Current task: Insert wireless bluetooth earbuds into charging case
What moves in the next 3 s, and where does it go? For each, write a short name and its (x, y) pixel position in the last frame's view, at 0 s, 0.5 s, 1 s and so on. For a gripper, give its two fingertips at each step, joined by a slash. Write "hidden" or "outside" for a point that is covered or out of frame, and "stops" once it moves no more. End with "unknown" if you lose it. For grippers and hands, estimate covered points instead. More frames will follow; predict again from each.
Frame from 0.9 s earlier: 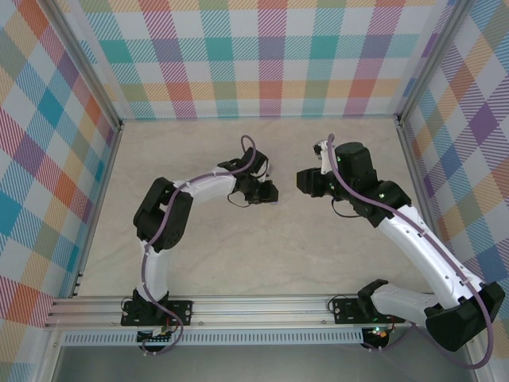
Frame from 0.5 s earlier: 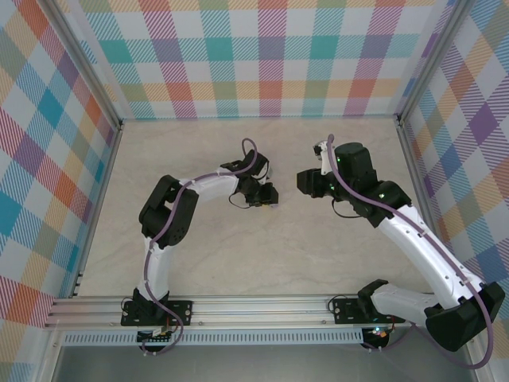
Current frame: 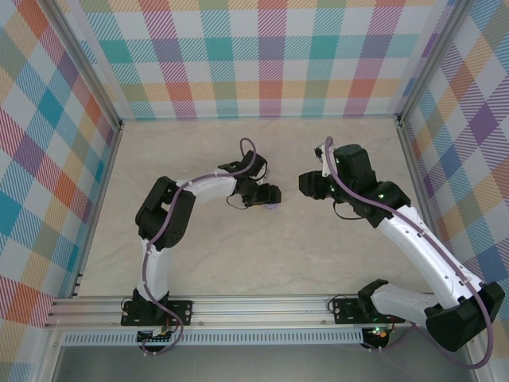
robot's left gripper: (261, 201)/(277, 201) (241, 191)/(260, 192) (205, 183)/(227, 186) (165, 188)/(190, 188) (156, 191)/(184, 191) (163, 187)/(190, 187) (169, 188)/(195, 191)
robot's right gripper: (304, 177)/(313, 176) (320, 178)/(331, 178) (341, 187)/(354, 188) (362, 193)/(381, 199) (361, 198)/(384, 206) (351, 188)/(376, 193) (345, 186)/(370, 188)

